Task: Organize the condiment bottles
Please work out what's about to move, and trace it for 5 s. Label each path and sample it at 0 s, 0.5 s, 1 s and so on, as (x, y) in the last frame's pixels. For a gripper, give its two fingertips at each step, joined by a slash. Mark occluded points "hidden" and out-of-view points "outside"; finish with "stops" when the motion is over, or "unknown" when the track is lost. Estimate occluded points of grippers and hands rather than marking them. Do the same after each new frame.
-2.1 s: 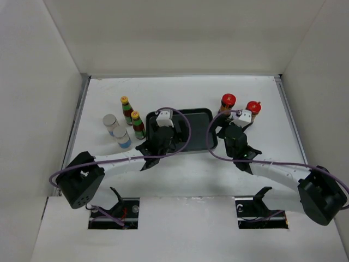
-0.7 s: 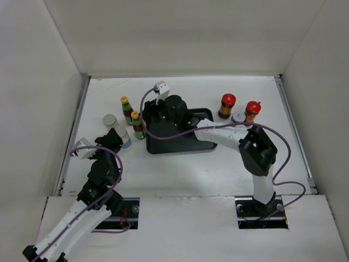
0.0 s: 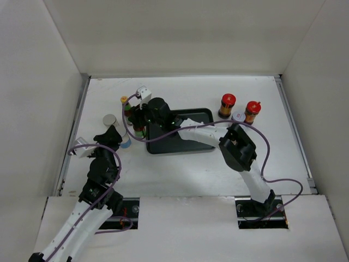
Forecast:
yellow-capped sauce bottle: (139, 126) (139, 125) (167, 106) (200, 107) (204, 106) stops
robot's left gripper: (104, 133)/(111, 126) (106, 133)/(114, 125) (113, 131)/(123, 123) (125, 127)/(136, 122) (127, 127)/(138, 121) (127, 127)/(139, 121) (134, 111)/(142, 108) (117, 101)/(132, 95) (117, 102)/(130, 97) (122, 100)/(128, 98) (128, 89)/(135, 88)
robot's right gripper: (129, 119)/(136, 113) (133, 112)/(138, 109) (165, 91)/(172, 89) (197, 94)/(204, 94) (202, 92)/(209, 91) (198, 92)/(213, 91) (209, 96)/(210, 96) (194, 129)/(206, 128) (192, 129)/(203, 129) stops

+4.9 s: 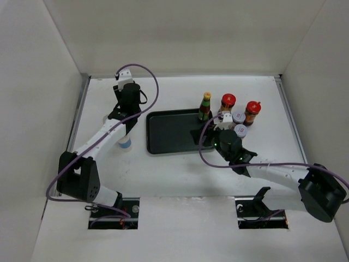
yellow-capped sauce bottle: hidden (170, 106) (189, 108) stops
white shaker with blue label: (123, 139) (123, 139) hidden hidden hidden hidden (123, 139) hidden (149, 116) (173, 115) (177, 113)
robot's left gripper: (124, 95)/(131, 93) (163, 89)/(170, 89) (185, 98)/(192, 99) (187, 96)/(193, 97) (181, 89)/(199, 91) (135, 108)/(153, 102) (109, 134)/(124, 125) (115, 133)/(126, 127) (135, 109)/(148, 106) (166, 105)/(178, 105) (169, 104)/(181, 104)
robot's right gripper: (191, 131)/(202, 130) (205, 125)/(217, 126) (209, 123)/(221, 125) (210, 123)/(221, 125) (209, 123)/(220, 125) (208, 124)/(219, 127) (204, 126)/(216, 128) stops

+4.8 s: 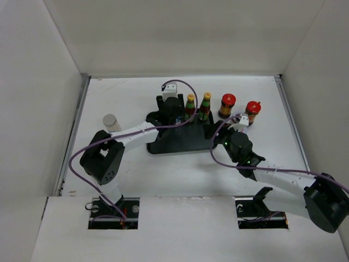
white shaker with blue label: (112, 125) (112, 125) (112, 125) hidden hidden hidden (152, 116) hidden hidden (157, 116) (157, 116)
robot's left gripper: (168, 105)/(180, 104) (165, 101)/(183, 100) (123, 110)/(141, 103) (102, 128)/(118, 117) (103, 126)/(114, 117) (118, 116)/(129, 110) (147, 111)/(159, 108) (150, 111)/(162, 108) (148, 109)/(168, 105) (147, 122)/(160, 119) (137, 131)/(149, 126)
robot's right gripper: (204, 125)/(216, 126) (204, 125)/(216, 127) (203, 125)/(215, 127) (200, 128)/(212, 129) (198, 128)/(210, 129) (198, 128)/(210, 129) (200, 125)/(212, 126) (200, 126)/(212, 127) (210, 123)/(213, 124) (227, 120)/(241, 126) (233, 125)/(248, 131)

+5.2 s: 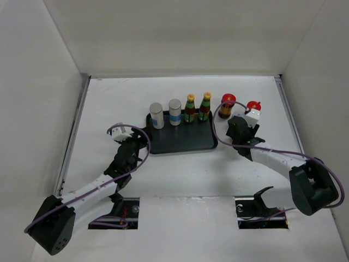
small white-lidded jar: (237, 121) hidden (237, 121) (237, 121) (237, 121) hidden hidden hidden (178, 135) stops
robot's left gripper: (137, 131)/(148, 126) (130, 131)/(141, 125) (124, 137)/(133, 128) stops
robot's right gripper: (234, 129)/(246, 133) (213, 128)/(226, 129) (159, 132)/(171, 129) (150, 136)/(165, 130) (202, 112)/(207, 112) (230, 118)/(247, 123) (232, 114)/(244, 119) (219, 114)/(232, 117) (175, 127)/(188, 125) (167, 130)/(184, 126) (219, 94)/(227, 96)

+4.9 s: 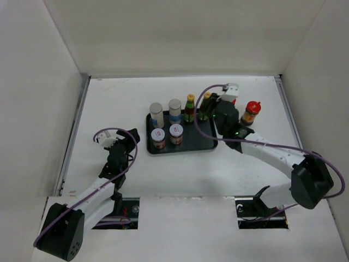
small white-lidded jar: (176, 134) (176, 134) (176, 134) (176, 134) (176, 134) (172, 135) (169, 134) stops
red-lidded sauce jar: (227, 106) (227, 106) (227, 107) (230, 112) (204, 125) (191, 129) (186, 129) stops
red-lidded sauce jar: (250, 114) (250, 114) (250, 114) (250, 114) (250, 114) (250, 114) (250, 114) (250, 114) (250, 114) (244, 114) (228, 114)
robot's right gripper: (205, 99)/(210, 100) (224, 94)/(241, 99) (220, 102)/(234, 105) (224, 108)/(238, 110) (197, 118)/(211, 117) (181, 129)/(195, 126) (177, 126)/(194, 123) (225, 100)/(232, 102) (247, 106)/(264, 114) (247, 106)/(259, 111) (235, 106)/(249, 111)

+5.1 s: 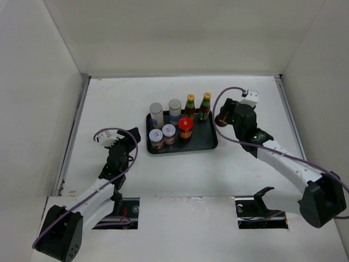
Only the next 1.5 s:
red-lidded sauce jar: (225, 115) (207, 126) stops
robot's right gripper: (222, 108)/(236, 111) (202, 122)/(216, 122) (198, 116)/(217, 116) (216, 116)/(217, 116)

